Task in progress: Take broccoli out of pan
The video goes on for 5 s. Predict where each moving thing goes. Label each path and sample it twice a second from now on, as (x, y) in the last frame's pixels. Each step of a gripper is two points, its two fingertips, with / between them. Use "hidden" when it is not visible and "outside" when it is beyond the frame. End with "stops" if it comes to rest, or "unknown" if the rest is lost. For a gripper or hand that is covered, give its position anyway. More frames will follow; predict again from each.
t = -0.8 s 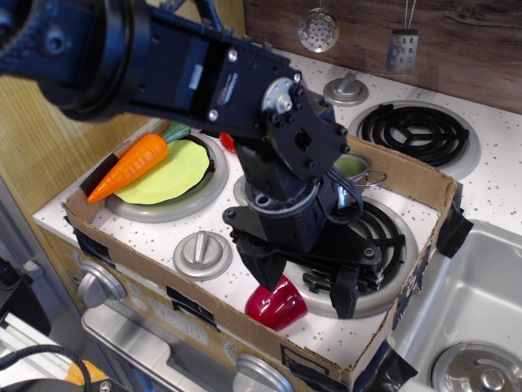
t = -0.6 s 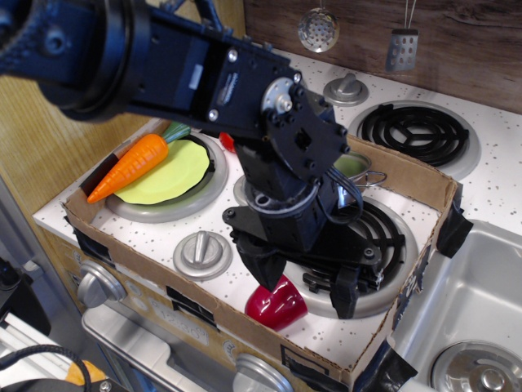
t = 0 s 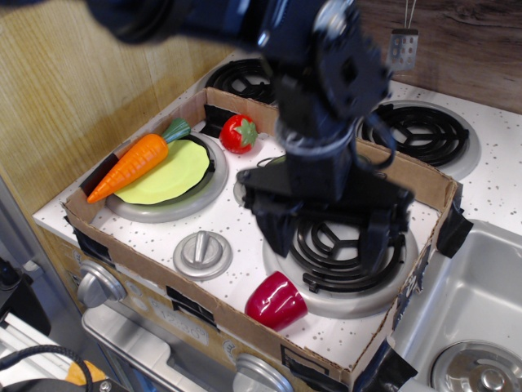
green toy broccoli: hidden (310, 169) (310, 169) (310, 169) (310, 169) (310, 169) (313, 167) (320, 158) (299, 133) (293, 136) (335, 180)
black robot gripper: (282, 254)/(369, 272) (287, 173)/(371, 173) (286, 134)/(361, 138) (299, 138)/(368, 145) (297, 156)/(364, 161) (288, 172)/(354, 176) (288, 176)/(344, 179) (299, 161)/(336, 164) (277, 136)/(316, 139) (270, 138)/(313, 142) (311, 183)/(357, 184)

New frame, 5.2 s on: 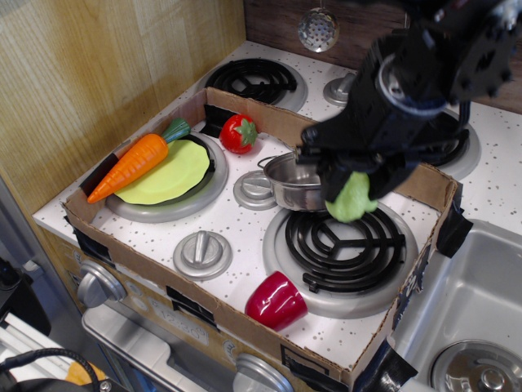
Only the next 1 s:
green toy broccoli: (352, 198) (353, 232) (354, 265)
black robot gripper: (328, 201)/(374, 200) (324, 236)/(376, 235) (321, 271)/(378, 270)

